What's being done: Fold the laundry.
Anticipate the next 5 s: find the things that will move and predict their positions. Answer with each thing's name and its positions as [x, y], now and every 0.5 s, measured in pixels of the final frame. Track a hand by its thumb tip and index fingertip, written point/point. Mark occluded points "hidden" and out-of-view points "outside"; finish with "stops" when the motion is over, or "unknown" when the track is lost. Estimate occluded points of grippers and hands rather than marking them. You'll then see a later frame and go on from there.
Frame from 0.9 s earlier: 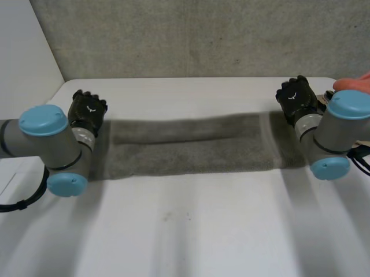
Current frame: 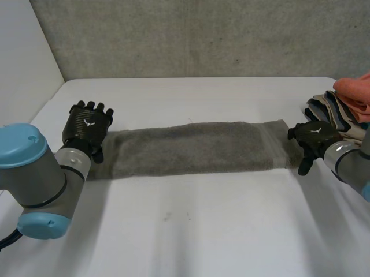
gray towel: [195, 149] [201, 151] [201, 155] [176, 156] [176, 156] [176, 156] [176, 156] [176, 156] [178, 157] [189, 160] [211, 169]
left robot hand: [99, 161]/[110, 110] [96, 160]/[108, 109] [85, 150]/[93, 95] [90, 149]/[98, 93] [134, 157]/[151, 106] [142, 158]/[157, 111] [142, 159]/[157, 111] [141, 158]/[153, 114] [124, 147]/[132, 104] [125, 152]/[136, 102] [128, 143]/[139, 87]
right robot hand: [302, 173]/[289, 136] [304, 146]/[296, 128] [249, 123]/[234, 96] [154, 164]/[130, 132] [222, 171]/[204, 125] [229, 185]/[212, 142] [234, 184]/[218, 143] [234, 184]/[218, 143] [236, 180]/[221, 146] [239, 174]/[226, 149] [231, 160]/[215, 130]

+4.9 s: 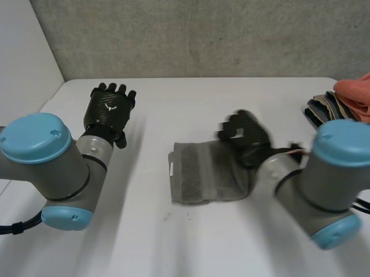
gray towel: [213, 170] [202, 168] [203, 169] [204, 169] [202, 167] [199, 161] [196, 154] [215, 122] [289, 37] [320, 58] [351, 78]
left robot hand: [122, 146]/[134, 92] [150, 131]/[159, 69] [185, 167]/[195, 111] [180, 173]/[201, 117] [188, 155]/[227, 90] [186, 158]/[226, 93] [184, 161]/[226, 97] [182, 160]/[222, 95] [174, 148]/[211, 81] stops
right robot hand: [235, 159]/[220, 136] [214, 164]/[195, 110] [226, 177]/[216, 132] [228, 187]/[214, 141] [226, 188]/[205, 138] [215, 184]/[197, 142] [207, 178]/[190, 143] [224, 138]/[208, 111] [286, 42]/[269, 20] outside outside

